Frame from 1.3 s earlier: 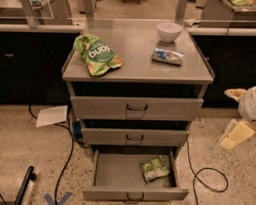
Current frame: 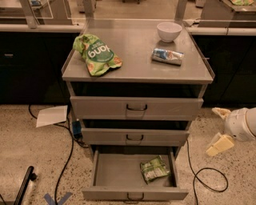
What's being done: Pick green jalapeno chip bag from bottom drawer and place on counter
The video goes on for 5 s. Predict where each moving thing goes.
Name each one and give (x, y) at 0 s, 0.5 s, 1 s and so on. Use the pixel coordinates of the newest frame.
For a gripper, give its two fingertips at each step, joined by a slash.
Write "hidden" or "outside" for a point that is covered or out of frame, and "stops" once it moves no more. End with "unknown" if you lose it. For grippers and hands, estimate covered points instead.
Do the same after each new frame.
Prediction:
robot gripper: (212, 109)/(208, 153) (205, 122)/(195, 159) (194, 133)/(184, 164) (186, 139)/(178, 167) (182, 144)/(173, 170) (176, 149)/(166, 174) (166, 153)/(158, 175) (157, 154)/(151, 176) (155, 156)/(148, 179) (155, 157)/(146, 182) (154, 158)/(145, 182)

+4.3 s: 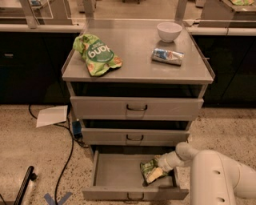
robot gripper: (155, 157)/(147, 181) (154, 158)/(146, 182) (154, 159)/(145, 183) (152, 156)/(143, 179) (150, 158)/(140, 181) (148, 161)/(139, 182) (147, 162)/(140, 177) (144, 166)/(141, 173) (143, 169)/(141, 173) (144, 169)/(142, 174) (148, 167)/(146, 172)

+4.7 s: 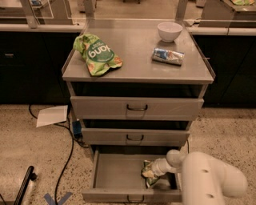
green jalapeno chip bag: (153, 173) (159, 170) (165, 167) (165, 167) (166, 167) (168, 165) (170, 163) (171, 160) (162, 148) (146, 130) (133, 114)
robot gripper: (144, 169)/(142, 174) (150, 166)/(148, 171) (156, 162)/(154, 168) (155, 162)/(153, 168) (154, 163)/(152, 169) (154, 161)/(152, 169) (155, 159)/(153, 167) (155, 156)/(153, 165) (144, 146)/(142, 154) (127, 130)/(126, 139) (113, 116)/(112, 125)

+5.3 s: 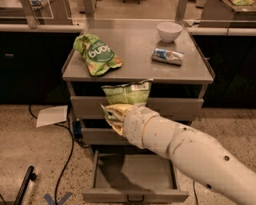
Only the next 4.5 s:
green jalapeno chip bag: (126, 105) (132, 95) (142, 77) (142, 60) (138, 48) (132, 40) (132, 41) (131, 42) (132, 43) (129, 51)
robot gripper: (106, 109)/(105, 117) (112, 99)/(112, 108) (123, 82)/(123, 91) (124, 65)/(126, 74) (122, 53)/(124, 63) (118, 44)/(120, 54) (118, 42)/(120, 53) (118, 42)/(120, 54) (118, 42)/(120, 54) (121, 24)/(124, 69)

